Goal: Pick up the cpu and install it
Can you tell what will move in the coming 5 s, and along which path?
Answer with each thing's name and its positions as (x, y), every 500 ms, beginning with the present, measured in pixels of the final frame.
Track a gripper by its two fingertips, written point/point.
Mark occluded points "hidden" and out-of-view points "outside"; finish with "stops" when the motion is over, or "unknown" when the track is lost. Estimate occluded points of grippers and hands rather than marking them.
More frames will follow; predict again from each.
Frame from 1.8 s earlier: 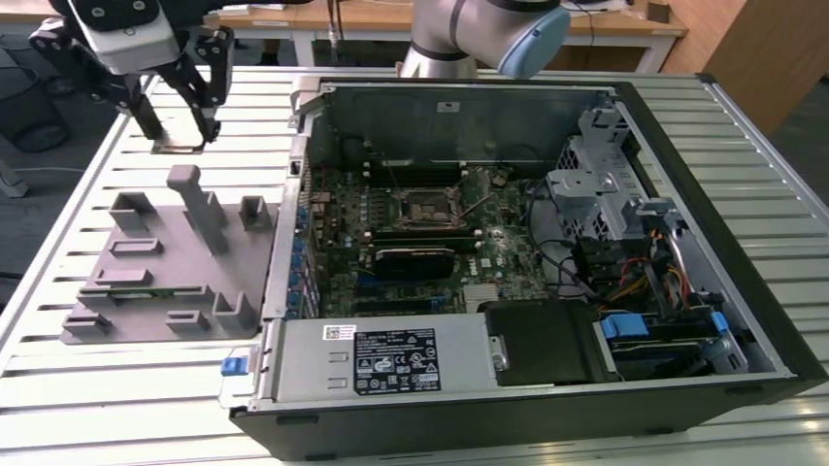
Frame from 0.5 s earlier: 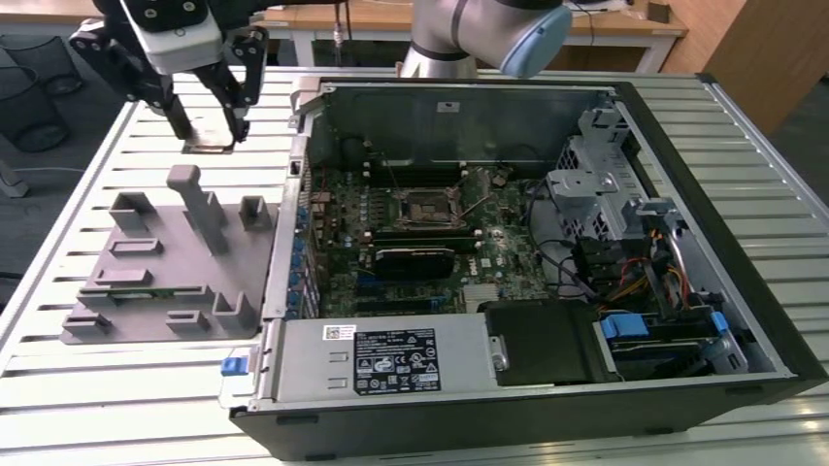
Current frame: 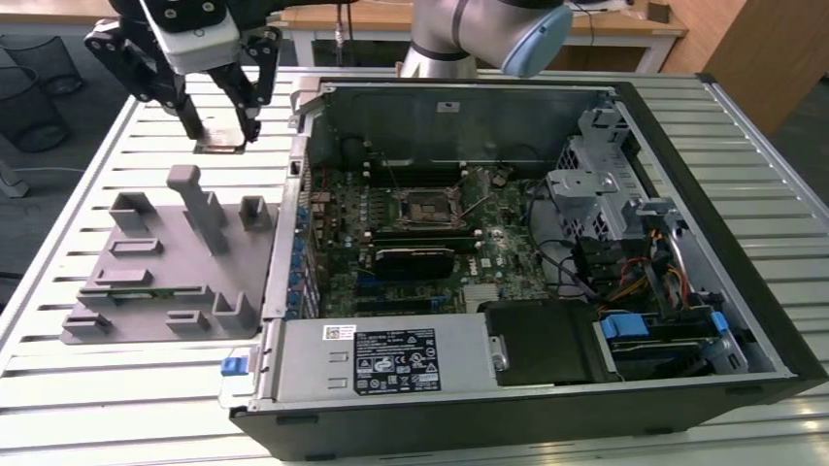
silver CPU chip: (223, 135) (234, 135) (244, 135) (248, 134) (256, 133) (269, 132) (282, 131) (294, 129) (308, 127) (322, 124) (334, 123)
gripper: (258, 145)/(212, 144) (268, 145)/(223, 144) (276, 145)/(231, 144) (280, 145)/(235, 144) (289, 145)/(244, 144) (302, 144)/(257, 143) (314, 143)/(270, 142) (326, 140)/(282, 139) (339, 137)/(296, 136) (351, 134)/(309, 133) (360, 133)/(317, 132)

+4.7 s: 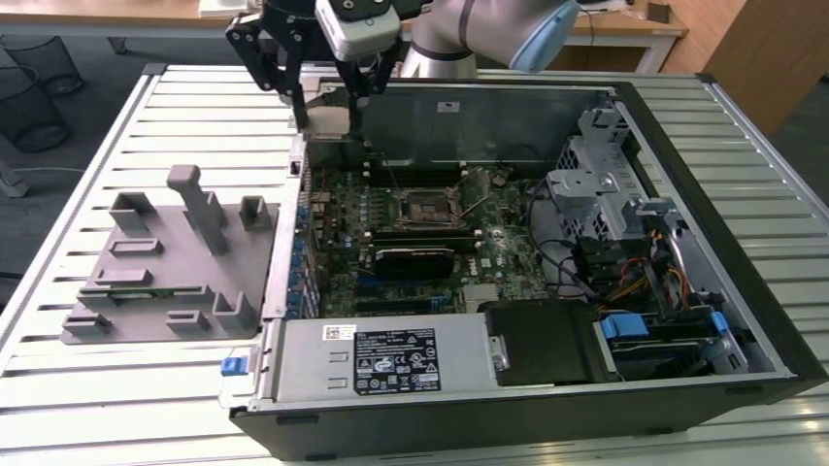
silver CPU chip: (328, 123) (337, 122) (347, 122) (357, 121) (367, 121) (374, 120) (379, 120) (384, 120) (390, 120) stops
gripper: (355, 133)/(313, 132) (363, 132)/(321, 131) (374, 132)/(332, 131) (384, 132)/(342, 131) (393, 131)/(351, 130) (401, 131)/(359, 130) (409, 130)/(367, 129) (414, 130)/(372, 129) stops

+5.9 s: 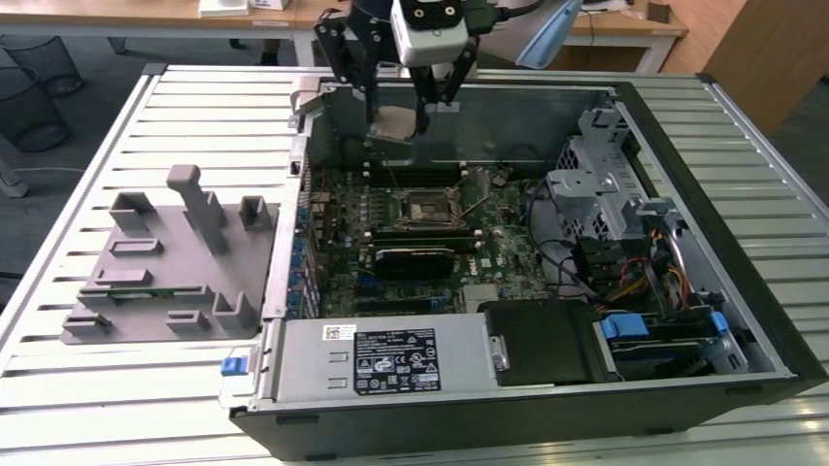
gripper: (417, 137)/(378, 129) (418, 139)/(379, 129) (418, 140)/(381, 130) (418, 141)/(382, 129) (419, 143)/(383, 129) (418, 145)/(385, 129) (418, 146)/(386, 129) (418, 148)/(387, 130) (417, 150)/(389, 130) stops

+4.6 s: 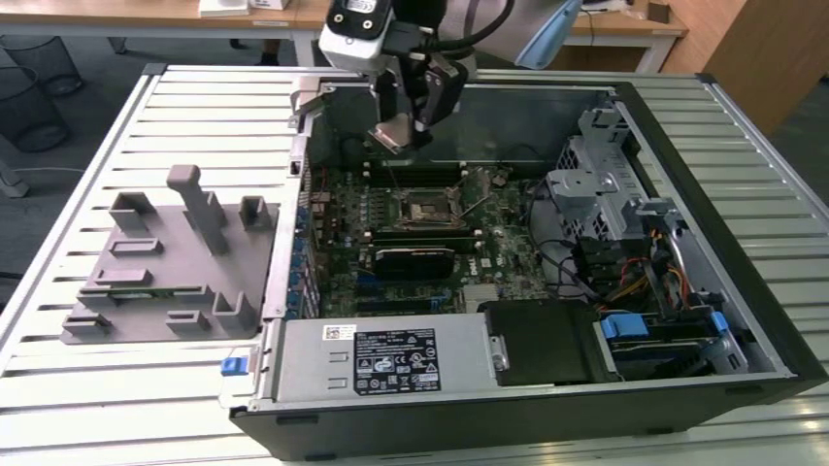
gripper: (416, 152)/(391, 131) (415, 154)/(393, 132) (414, 156)/(394, 133) (413, 158)/(396, 134) (412, 160)/(397, 135) (412, 160)/(397, 135) (411, 161)/(398, 135) (409, 162)/(400, 136) (408, 164)/(401, 138) stops

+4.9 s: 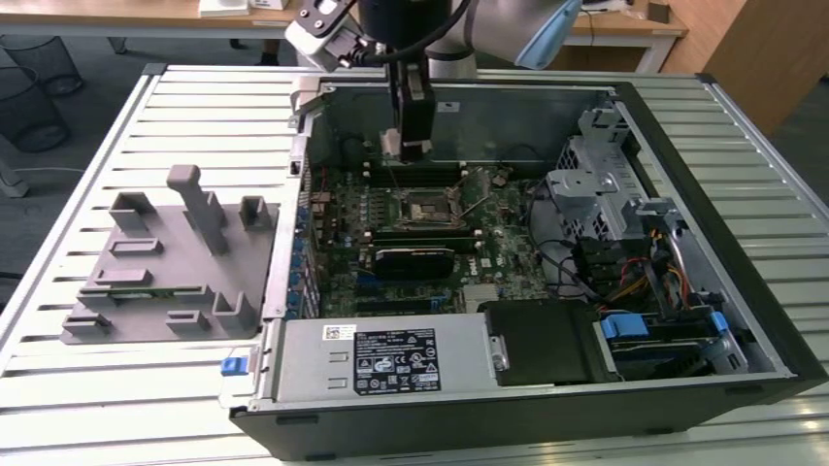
silver CPU chip: (405, 144) (407, 145) (406, 148) (406, 150) (409, 150) (411, 151) (412, 154) (412, 157) (412, 160) stops
gripper: (411, 166)/(405, 140) (411, 168)/(405, 142) (410, 171)/(405, 145) (410, 174)/(405, 148) (412, 172)/(408, 147) (415, 173)/(410, 148) (414, 177)/(411, 152) (413, 179)/(411, 155) (413, 183)/(411, 159) stops

